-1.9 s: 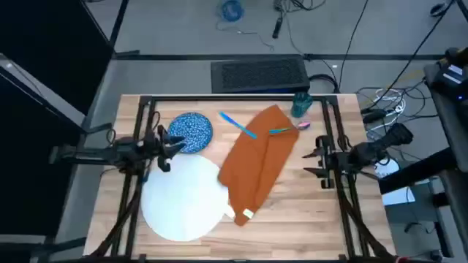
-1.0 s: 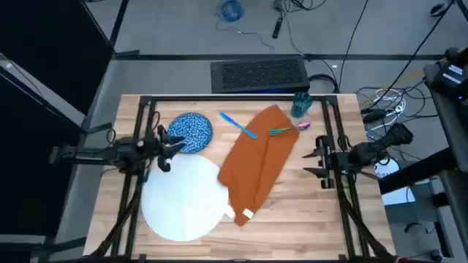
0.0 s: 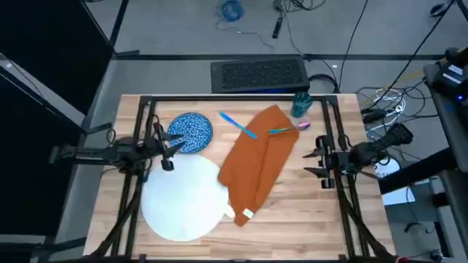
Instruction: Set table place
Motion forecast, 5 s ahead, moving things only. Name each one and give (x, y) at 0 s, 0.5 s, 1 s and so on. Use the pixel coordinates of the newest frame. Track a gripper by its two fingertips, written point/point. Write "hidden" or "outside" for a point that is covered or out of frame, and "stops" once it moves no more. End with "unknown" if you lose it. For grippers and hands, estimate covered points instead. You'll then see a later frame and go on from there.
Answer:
white round placemat: (185, 197) (185, 197) (185, 197) (185, 197) (185, 197) (185, 197) (190, 200) (200, 203) (214, 205) (219, 204) (222, 203)
left gripper: (185, 142)/(184, 135) (185, 142)/(184, 135) (180, 126)/(178, 120) (200, 132)/(199, 127) (184, 167)/(187, 163) (177, 187)/(181, 183) (181, 194)/(185, 190) (194, 195)/(197, 191) (208, 194)/(210, 191) (215, 194)/(216, 190) (216, 186)/(217, 181)
right gripper: (303, 169)/(302, 157) (304, 167)/(301, 157) (306, 140)/(306, 132) (289, 136)/(290, 129) (250, 150)/(251, 142) (242, 148)/(243, 139) (249, 142)/(252, 133) (255, 140)/(257, 131) (267, 141)/(269, 131) (266, 152)/(270, 144) (262, 160)/(267, 153)

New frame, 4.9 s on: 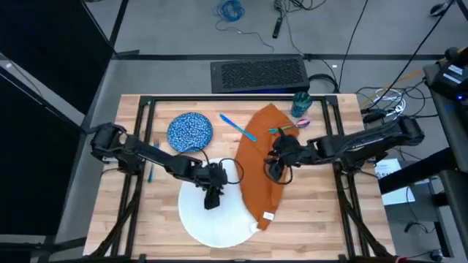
left gripper: (216, 194)/(218, 189) (215, 153)/(214, 149) (188, 125)/(186, 121) (180, 126)/(177, 121) (173, 127)/(169, 121) (174, 127)/(169, 121) stops
right gripper: (263, 161)/(268, 153) (258, 157)/(263, 151) (255, 157)/(259, 150) (245, 158)/(247, 152) (233, 157)/(235, 151) (216, 146)/(219, 141) (208, 142)/(209, 137) (206, 141)/(205, 136) (208, 141)/(207, 136) stops

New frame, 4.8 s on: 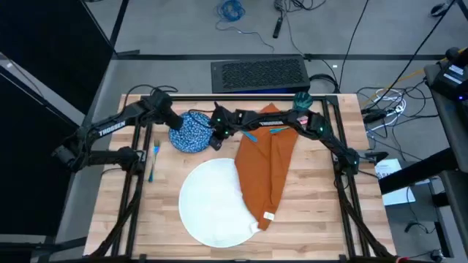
blue patterned plate: (192, 132) (193, 132) (194, 133) (198, 134) (198, 134) (203, 134) (208, 131) (204, 156) (208, 185) (218, 205) (220, 209)
left gripper: (175, 127)/(171, 123) (177, 128)/(173, 124) (179, 128)/(176, 125) (182, 128)/(179, 126) (181, 128)/(179, 126) (186, 127)/(184, 125) (192, 120)/(190, 118) (189, 142)/(189, 140) (194, 171)/(194, 169) (204, 190)/(204, 188) (206, 194)/(206, 192)
right gripper: (210, 142)/(210, 137) (211, 143)/(211, 138) (212, 143)/(212, 138) (213, 144)/(213, 139) (210, 138)/(208, 132) (229, 121)/(227, 115) (244, 126)/(245, 118) (271, 121)/(268, 110) (276, 119)/(271, 108) stops

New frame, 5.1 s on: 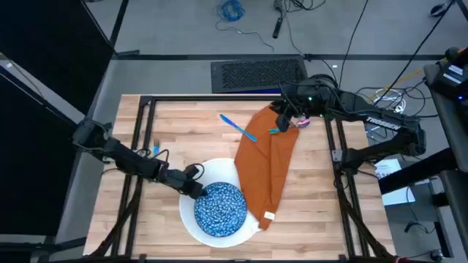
left gripper: (207, 195)/(207, 193) (206, 196)/(204, 191) (204, 198)/(201, 190) (203, 172)/(199, 164) (202, 142)/(198, 135) (199, 125)/(195, 119) stops
right gripper: (277, 122)/(272, 110) (277, 122)/(272, 110) (277, 122)/(272, 110) (266, 128)/(263, 116) (251, 135)/(251, 125) (243, 140)/(245, 131) (252, 142)/(254, 132) (266, 139)/(267, 129) (275, 136)/(275, 125) (282, 135)/(282, 124) (283, 133)/(282, 123)

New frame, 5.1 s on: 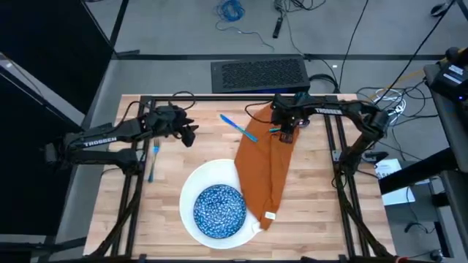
orange cloth napkin: (265, 163) (265, 163) (263, 162) (261, 161) (259, 160) (257, 153) (255, 145) (250, 141) (249, 139) stops
iridescent spoon: (290, 127) (290, 127) (287, 127) (283, 127) stops
left gripper: (199, 126)/(195, 121) (199, 126)/(195, 121) (200, 127)/(195, 121) (200, 128)/(196, 122) (201, 129)/(197, 123) (211, 122)/(207, 116) (222, 115)/(217, 110) (227, 123)/(222, 115) stops
right gripper: (283, 132)/(282, 124) (282, 131)/(281, 128) (277, 124)/(276, 121) (272, 117)/(271, 114) (267, 110)/(266, 107) (256, 106)/(255, 103) (244, 102)/(244, 99) (239, 92)/(239, 89) (238, 87)/(237, 84) (236, 84)/(235, 81) (234, 85)/(233, 82)

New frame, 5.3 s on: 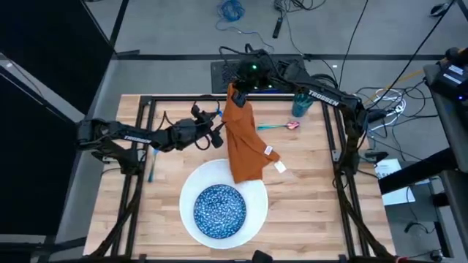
orange cloth napkin: (246, 136) (246, 136) (234, 131) (224, 138) (220, 144) stops
left gripper: (225, 123)/(219, 113) (223, 120)/(221, 117) (205, 112)/(204, 109) (191, 106)/(190, 104) (192, 124)/(190, 122) (188, 122)/(186, 120) (187, 121)/(186, 119) (187, 121)/(186, 119) (187, 121)/(186, 119) (191, 123)/(188, 118) (195, 125)/(190, 117)
right gripper: (232, 87)/(231, 84) (231, 86)/(230, 83) (236, 87)/(234, 80) (240, 102)/(238, 94) (235, 123)/(236, 114) (230, 139)/(230, 130) (224, 140)/(224, 131) (220, 141)/(219, 134) (216, 143)/(215, 137) (218, 150)/(217, 145) (221, 156)/(220, 152)

